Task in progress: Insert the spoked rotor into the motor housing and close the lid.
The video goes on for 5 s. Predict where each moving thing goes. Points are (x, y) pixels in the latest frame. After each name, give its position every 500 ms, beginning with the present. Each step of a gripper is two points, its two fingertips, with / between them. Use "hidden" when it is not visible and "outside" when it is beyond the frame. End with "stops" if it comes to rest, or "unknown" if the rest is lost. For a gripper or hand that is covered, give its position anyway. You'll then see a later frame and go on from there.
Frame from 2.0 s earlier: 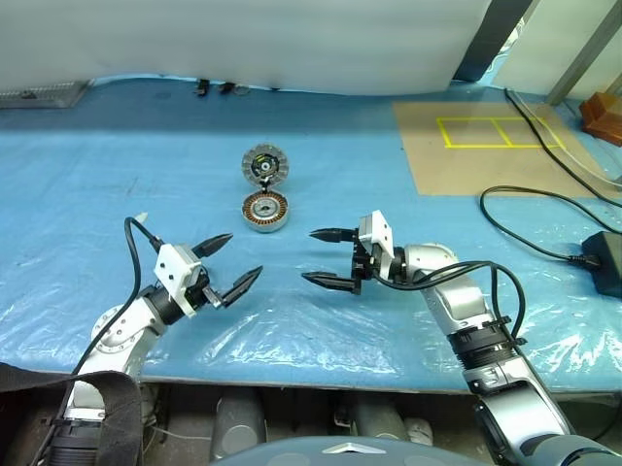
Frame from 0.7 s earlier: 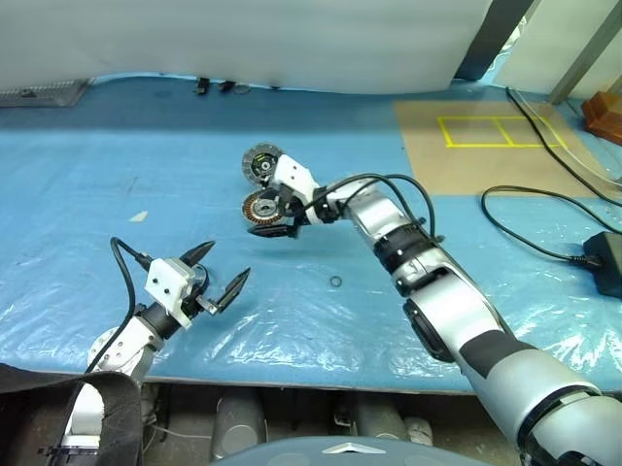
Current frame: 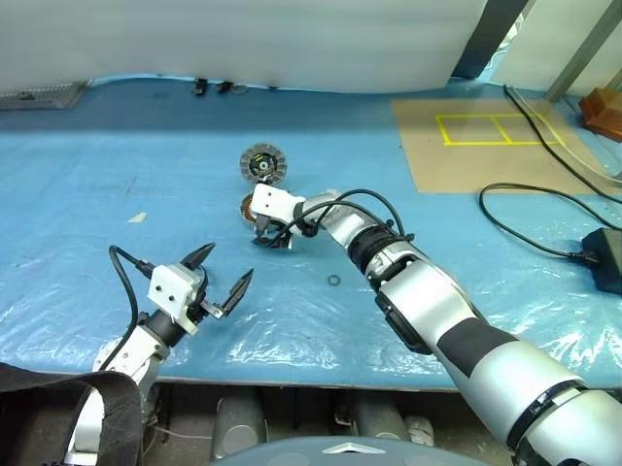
motor housing with copper coils: (264, 211) (262, 222) (260, 236) (258, 250) stops
round gray motor lid: (263, 164) (253, 177) (240, 194) (227, 211) (232, 213) stops
small dark washer: (334, 282) (334, 282) (334, 282) (334, 282) (334, 282) (334, 282) (334, 282) (334, 282) (334, 282) (335, 282) (322, 273)
left gripper: (215, 244)/(254, 269) (214, 247)/(252, 274) (212, 251)/(249, 281) (211, 254)/(247, 287) (209, 253)/(245, 284) (202, 254)/(241, 282) (217, 250)/(253, 282) (224, 248)/(259, 280) (223, 252)/(259, 284) stops
right gripper: (259, 214)/(253, 242) (261, 225)/(257, 257) (264, 238)/(259, 274) (266, 251)/(261, 290) (263, 218)/(256, 260) (259, 176)/(250, 222) (327, 250)/(323, 292) (332, 265)/(329, 307) (335, 269)/(333, 301) (335, 275)/(333, 290) (322, 266)/(321, 279)

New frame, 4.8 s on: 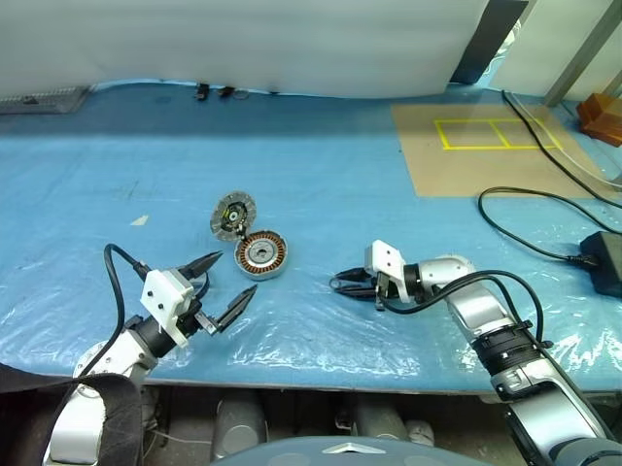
small dark washer: (335, 283) (303, 257) (275, 238) (264, 249) stops
left gripper: (222, 252)/(258, 284) (218, 252)/(255, 282) (215, 253)/(252, 280) (209, 259)/(247, 285) (206, 261)/(244, 288) (206, 258)/(244, 285) (206, 256)/(245, 282) (210, 255)/(248, 282) (210, 255)/(247, 281) (201, 261)/(239, 286) (168, 247)/(204, 276)
right gripper: (335, 277)/(333, 289) (303, 250)/(301, 263) (275, 231)/(274, 245) (265, 241)/(263, 254) (260, 243)/(259, 255) (263, 235)/(259, 257) (265, 226)/(260, 249) (250, 231)/(248, 236) (248, 232)/(246, 237) (254, 238)/(253, 243) (259, 242)/(259, 247)

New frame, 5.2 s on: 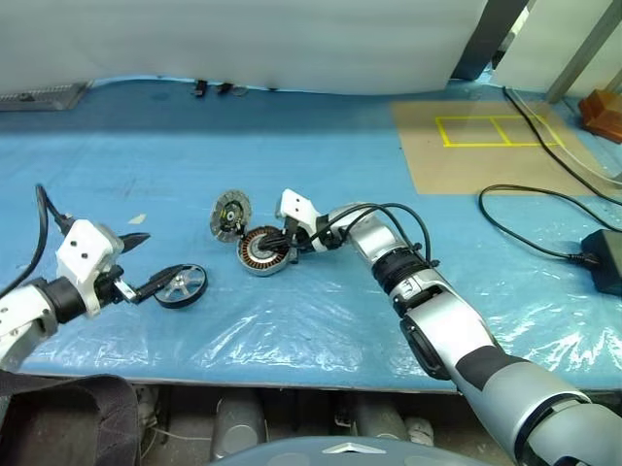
left gripper: (150, 235)/(184, 267) (162, 250)/(173, 270) (170, 266)/(178, 285) (176, 276)/(185, 296) (175, 277)/(183, 301) (173, 279)/(181, 306) (171, 279)/(180, 309) (178, 275)/(185, 295) (187, 262)/(191, 280) (187, 255)/(191, 267) (177, 272)/(186, 298)
right gripper: (259, 242)/(259, 247) (260, 240)/(259, 245) (261, 231)/(260, 235) (263, 230)/(262, 234) (263, 229)/(262, 233) (263, 228)/(262, 232) (263, 228)/(262, 232) (268, 227)/(268, 230) (281, 224)/(281, 227) (293, 222)/(293, 225) (291, 223)/(291, 226)

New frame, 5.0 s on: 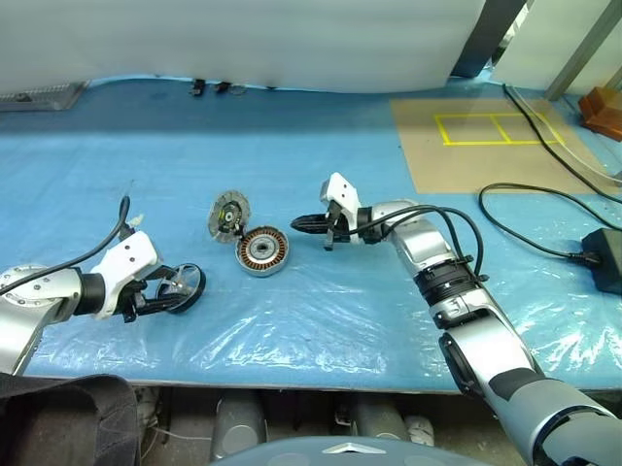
spoked rotor: (181, 288) (182, 291) (182, 294) (180, 294) (181, 296) (191, 292) (214, 273) (244, 241) (262, 231) (262, 243) (259, 246)
left gripper: (177, 272)/(186, 298) (177, 282)/(184, 299) (181, 284)/(183, 290) (176, 284)/(184, 300) (176, 287)/(184, 303) (187, 283)/(193, 297) (210, 267)/(215, 278) (240, 236)/(245, 246) (260, 226)/(264, 235) (263, 236)/(266, 245) (256, 238)/(264, 250)
right gripper: (291, 223)/(291, 226) (292, 225)/(292, 228) (291, 224)/(291, 228) (290, 225)/(290, 229) (290, 227)/(290, 230) (289, 226)/(289, 230) (295, 230)/(295, 234) (307, 241)/(307, 244) (312, 246)/(312, 249) stops

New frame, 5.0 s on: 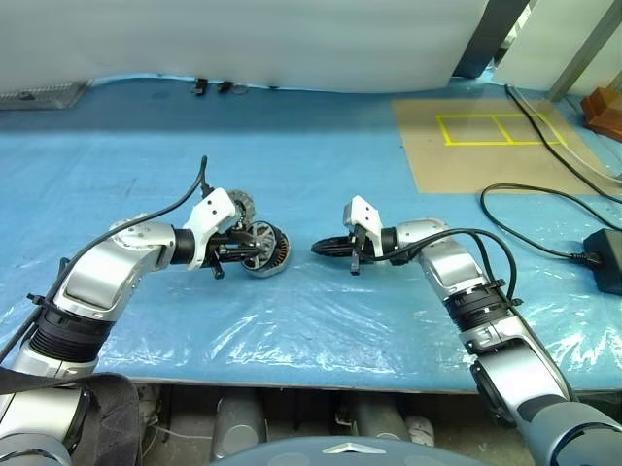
round gray motor lid: (233, 214) (237, 211) (240, 209) (239, 209) (239, 209) (240, 209) (242, 210) (255, 216) (267, 243) stops
left gripper: (256, 238)/(264, 250) (248, 225)/(272, 255) (261, 222)/(266, 229) (273, 234)/(276, 238) (269, 217)/(272, 220) (216, 249)/(218, 251) (231, 199)/(234, 202) (265, 197)/(267, 200) (274, 241)/(276, 244) (243, 217)/(245, 220) (221, 239)/(223, 242)
right gripper: (311, 247)/(311, 250) (312, 245)/(312, 249) (310, 242)/(310, 245) (308, 240)/(308, 243) (300, 230)/(300, 233) (287, 234)/(287, 237) (293, 237)/(293, 240) (311, 241)/(311, 244) (314, 211)/(314, 214) (258, 200)/(258, 203) (251, 218)/(242, 245)

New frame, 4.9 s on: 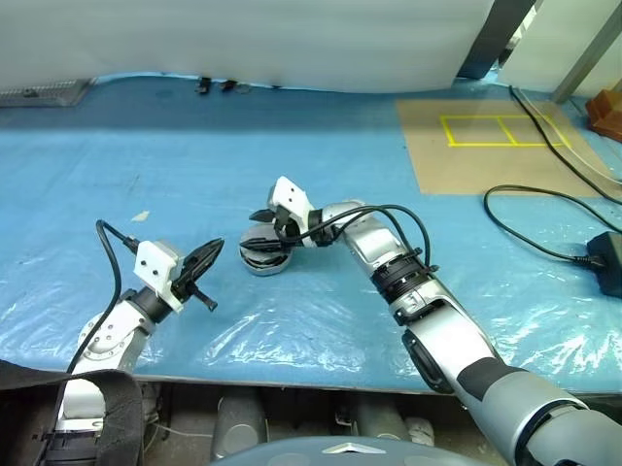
left gripper: (222, 239)/(224, 242) (220, 242)/(222, 245) (216, 237)/(218, 240) (211, 235)/(214, 238) (204, 235)/(207, 238) (205, 236)/(208, 239) (219, 233)/(222, 236) (231, 230)/(234, 233) (242, 238)/(244, 241) (254, 244)/(257, 247) (261, 247)/(263, 249)
right gripper: (249, 217)/(240, 244) (258, 221)/(250, 249) (264, 220)/(254, 255) (261, 223)/(253, 255) (253, 227)/(245, 255) (256, 229)/(249, 258) (257, 231)/(252, 262) (256, 234)/(250, 265) stops

